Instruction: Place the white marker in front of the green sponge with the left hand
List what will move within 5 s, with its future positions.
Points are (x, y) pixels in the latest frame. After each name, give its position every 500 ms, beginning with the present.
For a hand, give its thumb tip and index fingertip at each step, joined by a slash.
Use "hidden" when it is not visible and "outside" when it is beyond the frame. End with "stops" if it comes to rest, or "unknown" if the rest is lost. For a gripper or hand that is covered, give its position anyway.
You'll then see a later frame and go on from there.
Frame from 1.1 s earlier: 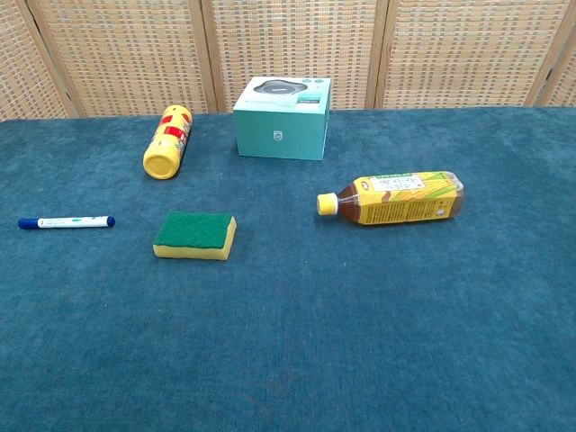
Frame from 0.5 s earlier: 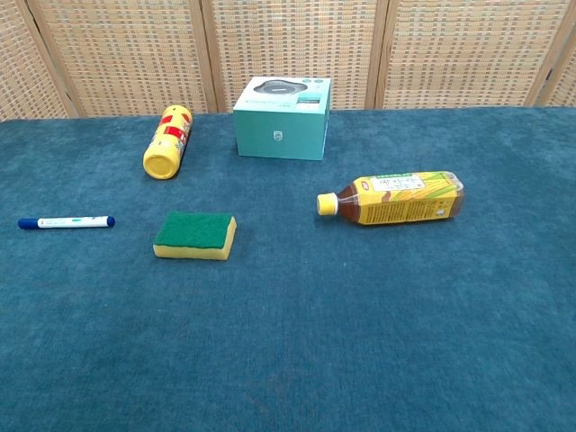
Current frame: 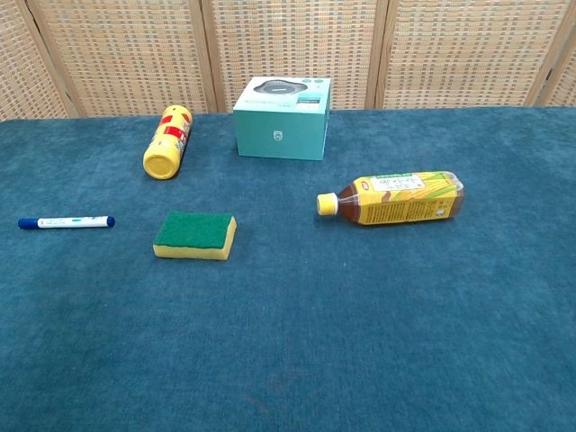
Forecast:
white marker with blue cap: (67, 222) (67, 222) (67, 222) (67, 222) (67, 214) (81, 217) (121, 242) (164, 255) (173, 260) (176, 268) (176, 268)
left robot hand: outside (1, 217)/(15, 200) (24, 228)/(36, 212) (33, 229)/(41, 216) (36, 221)/(42, 209) (48, 223)/(55, 210) (85, 248)/(93, 234) (129, 262)/(134, 248) (137, 268)/(146, 249) (138, 275)/(152, 250) (68, 251)/(96, 203)

